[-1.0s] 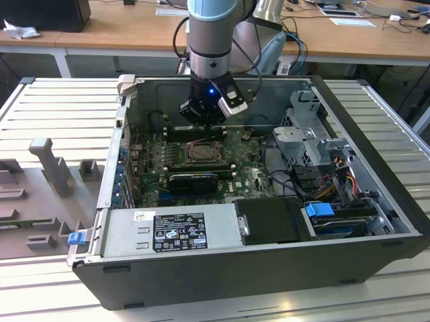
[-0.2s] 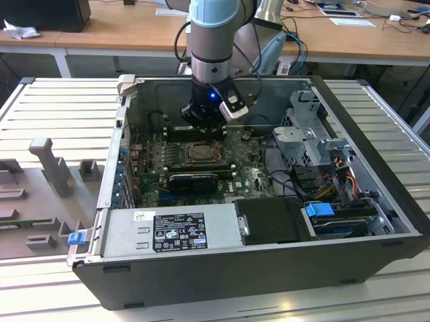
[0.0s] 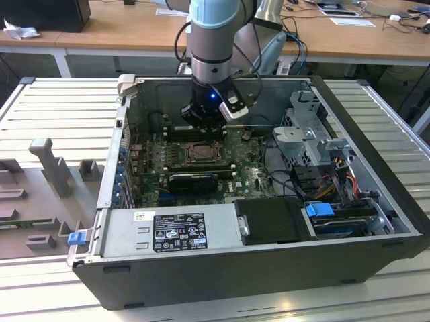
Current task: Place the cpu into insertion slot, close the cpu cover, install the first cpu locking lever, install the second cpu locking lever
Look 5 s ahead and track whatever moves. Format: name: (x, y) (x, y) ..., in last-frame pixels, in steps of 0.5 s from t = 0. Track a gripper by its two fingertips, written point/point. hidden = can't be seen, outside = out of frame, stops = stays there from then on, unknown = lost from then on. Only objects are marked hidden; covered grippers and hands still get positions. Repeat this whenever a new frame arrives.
gripper: (208, 139)/(208, 139) (208, 139)/(208, 139) (208, 140)/(208, 140) (208, 141)/(208, 141) (208, 141)/(208, 141) (209, 136)/(208, 136) (209, 138)/(209, 138) (209, 138)/(209, 138) (210, 137)/(209, 137) (210, 128)/(210, 128) (211, 132)/(211, 132)

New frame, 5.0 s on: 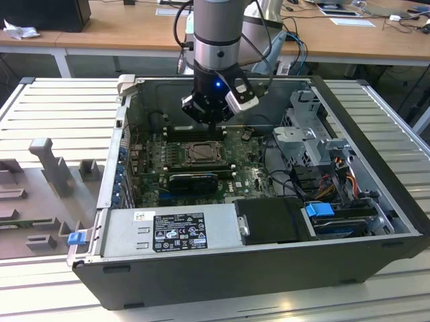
gripper: (211, 132)/(211, 132) (212, 140)/(212, 140) (210, 144)/(210, 144) (211, 152)/(211, 152) (204, 158)/(204, 158) (195, 159)/(195, 159) (192, 159)/(192, 160) (189, 161)/(189, 161) (188, 164)/(188, 164) stops

